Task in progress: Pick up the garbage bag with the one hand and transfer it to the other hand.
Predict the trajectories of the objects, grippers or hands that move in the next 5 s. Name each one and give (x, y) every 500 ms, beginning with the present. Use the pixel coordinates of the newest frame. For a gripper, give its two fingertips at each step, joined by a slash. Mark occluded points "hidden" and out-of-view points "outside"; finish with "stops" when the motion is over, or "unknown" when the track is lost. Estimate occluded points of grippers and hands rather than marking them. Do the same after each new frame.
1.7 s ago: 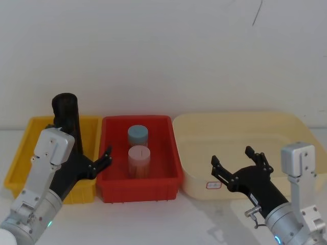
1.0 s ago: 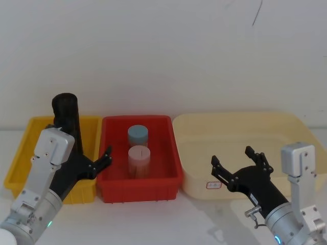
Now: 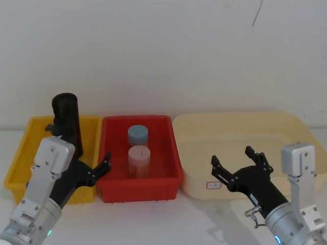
black garbage bag roll: (67, 151) (67, 151) (67, 151) (67, 151) (67, 151) (67, 151) (74, 143) (84, 134) (93, 124) (131, 113) (170, 101)
robot's left gripper: (77, 140)/(110, 156) (66, 144)/(101, 159) (56, 143)/(91, 156) (52, 142)/(87, 154) (52, 139)/(86, 150) (55, 135)/(89, 145) (63, 131)/(90, 140) (75, 127)/(90, 132) (97, 107)/(109, 113) (134, 92)/(145, 100) (178, 84)/(188, 94)

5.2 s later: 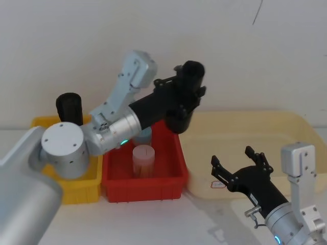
black garbage bag roll: (185, 97) (221, 95) (230, 96) (232, 97) stops
robot's left gripper: (196, 81)/(206, 91) (234, 79)/(244, 90) (244, 80)/(253, 91) (246, 81)/(256, 92) stops
robot's right gripper: (213, 160)/(246, 150) (213, 160)/(246, 150) (213, 160)/(246, 150) (218, 148)/(251, 140) (217, 140)/(250, 134) (209, 143)/(242, 135) (207, 140)/(240, 132) (208, 134)/(241, 127) (208, 130)/(240, 124) (204, 128)/(236, 123) (209, 121)/(234, 118)

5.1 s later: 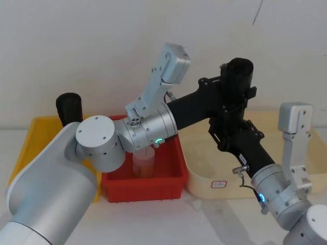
black garbage bag roll: (233, 98) (232, 98) (241, 101) (249, 103) (253, 105) (253, 113) (249, 128) stops
robot's left gripper: (247, 81)/(257, 92) (247, 81)/(257, 92) (244, 77)/(261, 97) (240, 73)/(264, 102) (240, 73)/(264, 102) (240, 73)/(264, 102) (239, 72)/(263, 101) (215, 69)/(241, 96) (178, 69)/(207, 93) (136, 74)/(170, 95) (117, 75)/(152, 95)
robot's right gripper: (212, 119)/(234, 117) (216, 115)/(236, 113) (217, 114)/(237, 112) (223, 117)/(243, 116) (232, 119)/(250, 120) (237, 123)/(259, 124) (242, 121)/(274, 124) (239, 118)/(271, 120) (218, 123)/(249, 120) (185, 140)/(215, 131) (162, 155)/(191, 142)

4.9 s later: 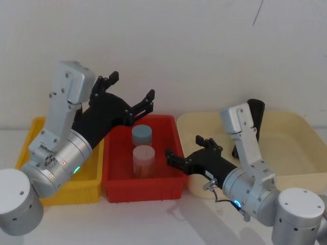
pink-lidded toothpick jar: (144, 161) (144, 161) (144, 161) (144, 161) (144, 161) (144, 161) (144, 161) (144, 161) (144, 160) (157, 141) (174, 117)
robot's left gripper: (120, 75)/(154, 95) (112, 75)/(148, 94) (110, 75)/(146, 94) stops
robot's right gripper: (166, 153)/(195, 140) (148, 161)/(177, 146) (131, 165)/(159, 148) (124, 163)/(152, 146) (124, 161)/(151, 145) (127, 158)/(154, 143) (126, 163)/(152, 147) (126, 162)/(152, 147) (131, 159)/(149, 149) (138, 139)/(156, 130) (166, 108)/(185, 102)

